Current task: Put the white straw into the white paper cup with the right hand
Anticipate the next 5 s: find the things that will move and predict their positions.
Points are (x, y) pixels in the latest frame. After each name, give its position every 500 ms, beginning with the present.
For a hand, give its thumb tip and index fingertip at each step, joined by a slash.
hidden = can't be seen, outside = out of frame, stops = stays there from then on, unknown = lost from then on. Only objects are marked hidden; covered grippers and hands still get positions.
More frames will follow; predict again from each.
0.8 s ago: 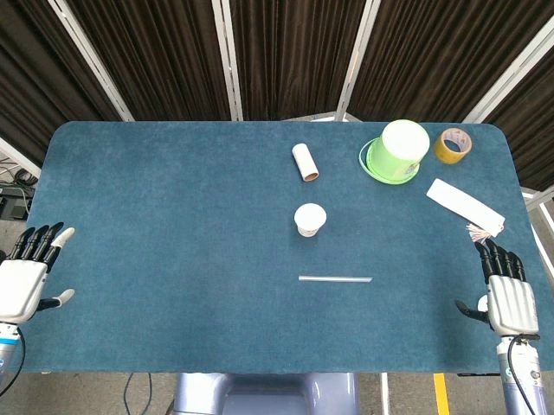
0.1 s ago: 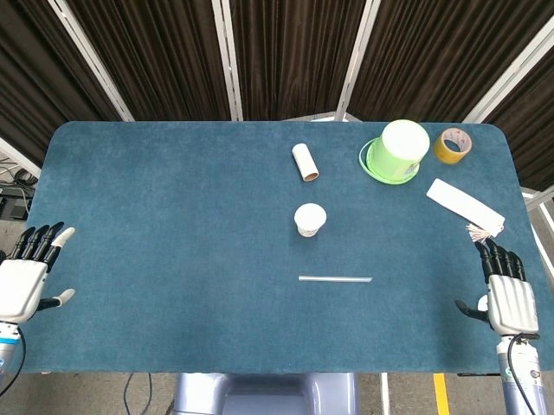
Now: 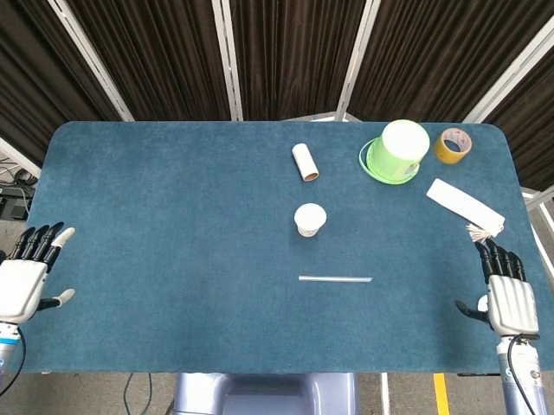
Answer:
white straw: (335, 278) (335, 278) (335, 278) (335, 278) (335, 278) (335, 278) (334, 278) (329, 274) (328, 244) (323, 214) (313, 194)
right robot hand: (456, 302)/(476, 243) (445, 297)/(456, 252) (391, 291)/(394, 262) (355, 287)/(356, 267) (336, 284)/(338, 269) (329, 281)/(330, 271) (327, 280)/(329, 273) (322, 275)/(324, 268) (323, 245)/(326, 238) (320, 214)/(324, 209) (310, 193)/(315, 189)

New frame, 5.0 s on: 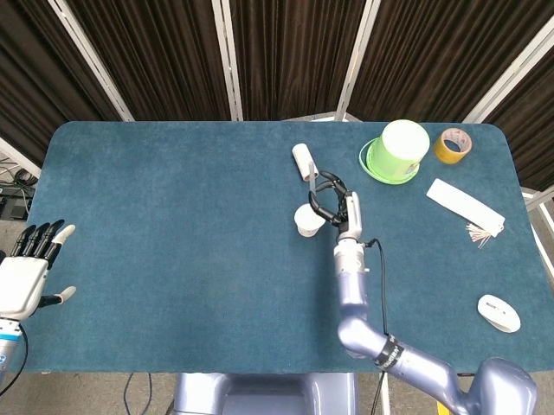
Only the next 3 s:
white straw: (313, 194) (310, 187) (311, 189) (310, 190) (306, 198) (305, 204) (305, 204)
right robot hand: (310, 193)/(315, 189) (308, 186)/(313, 183) (308, 186)/(313, 183) (307, 187)/(312, 184) (306, 186)/(312, 181) (312, 185)/(319, 177) (317, 185)/(324, 175)

